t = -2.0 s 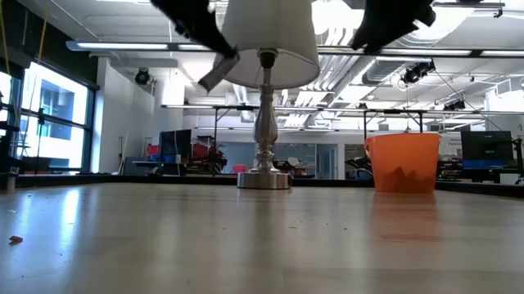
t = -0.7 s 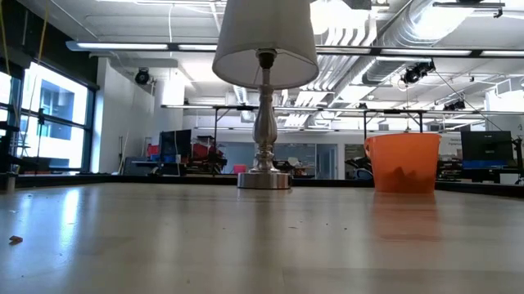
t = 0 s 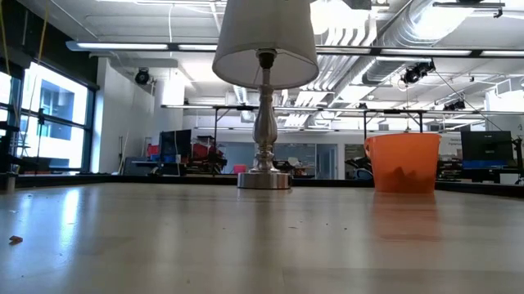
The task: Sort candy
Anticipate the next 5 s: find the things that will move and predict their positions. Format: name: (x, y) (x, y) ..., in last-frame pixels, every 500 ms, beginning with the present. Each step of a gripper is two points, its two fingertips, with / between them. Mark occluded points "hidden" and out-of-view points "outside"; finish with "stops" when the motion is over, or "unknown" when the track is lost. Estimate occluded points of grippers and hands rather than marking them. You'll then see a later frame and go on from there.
brown wrapped candy bar: hidden hidden hidden (334, 38) (416, 75) (412, 89) hidden hidden hidden hidden hidden
robot's left gripper: outside outside outside (181, 5)/(184, 9) (168, 22)/(171, 24) (165, 28)/(169, 31) (164, 31)/(168, 34) (163, 31)/(167, 34) (120, 65)/(123, 66) (111, 87)/(111, 87) (108, 113)/(106, 113)
robot's right gripper: outside outside outside (318, 35)/(319, 35) (412, 70)/(413, 70) (404, 92)/(405, 92) (399, 101)/(402, 101) (395, 101)/(407, 101) (372, 80)/(382, 86) (363, 94)/(368, 108) (366, 103)/(363, 119)

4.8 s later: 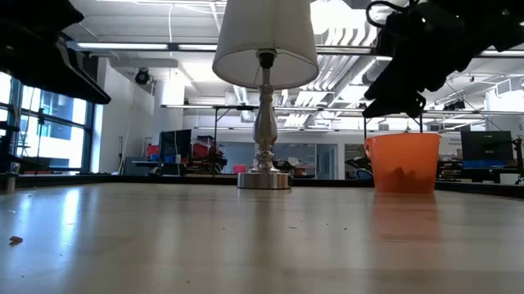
robot's left gripper: (112, 99)/(109, 98) (105, 129)/(103, 129) (103, 130)/(101, 130) (103, 130)/(101, 129) (103, 130)/(101, 129) (103, 130)/(101, 130) (103, 129)/(101, 129) (104, 126)/(103, 126) (93, 53)/(79, 47) (66, 26)/(45, 20) (109, 41)/(98, 37)
robot's right gripper: (364, 98)/(363, 115) (381, 130)/(376, 142) (398, 155)/(393, 168) (407, 183)/(405, 188) (415, 187)/(412, 192) (405, 108)/(400, 125) (402, 82)/(398, 101) (405, 66)/(400, 87) stops

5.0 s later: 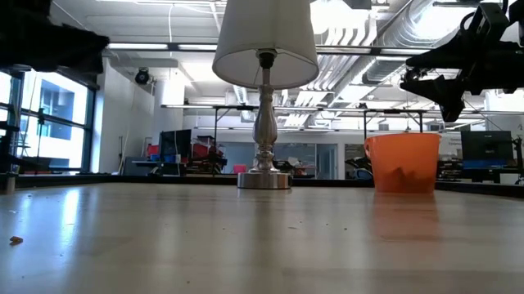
robot's left gripper: (109, 41)/(98, 37) (143, 74)/(143, 73) (137, 88)/(140, 87) (131, 92)/(135, 89) (133, 93)/(137, 90) (132, 105)/(136, 99) stops

